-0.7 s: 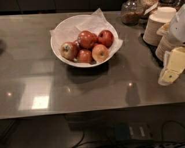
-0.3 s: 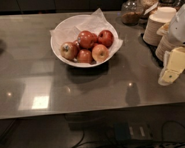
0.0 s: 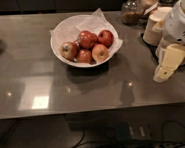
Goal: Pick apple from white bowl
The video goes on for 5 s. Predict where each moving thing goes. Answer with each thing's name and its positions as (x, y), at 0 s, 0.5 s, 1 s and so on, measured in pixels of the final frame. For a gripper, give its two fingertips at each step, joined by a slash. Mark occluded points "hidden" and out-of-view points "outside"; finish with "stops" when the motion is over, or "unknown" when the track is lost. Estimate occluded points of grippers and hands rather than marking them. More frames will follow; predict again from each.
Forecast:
robot gripper: (158, 79)/(153, 29) (139, 69)/(130, 21) (131, 63)/(121, 16) (128, 61)/(118, 14) (120, 60)/(112, 16) (109, 57)/(105, 19) (101, 55)/(98, 23) (98, 53)/(94, 24) (94, 51)/(90, 25) (90, 50)/(86, 26) (88, 49)/(82, 27)

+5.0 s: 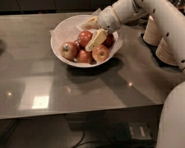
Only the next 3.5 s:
red apple with sticker: (86, 39) (86, 39) (86, 39) (86, 39) (86, 38) (85, 38) (85, 32) (85, 25)
robot gripper: (88, 49)/(82, 27) (86, 51)/(80, 28) (85, 51)/(80, 29) (84, 50)/(80, 30) (83, 50)/(81, 31) (83, 50)/(80, 31) (82, 42)/(79, 25) (81, 35)/(79, 18)

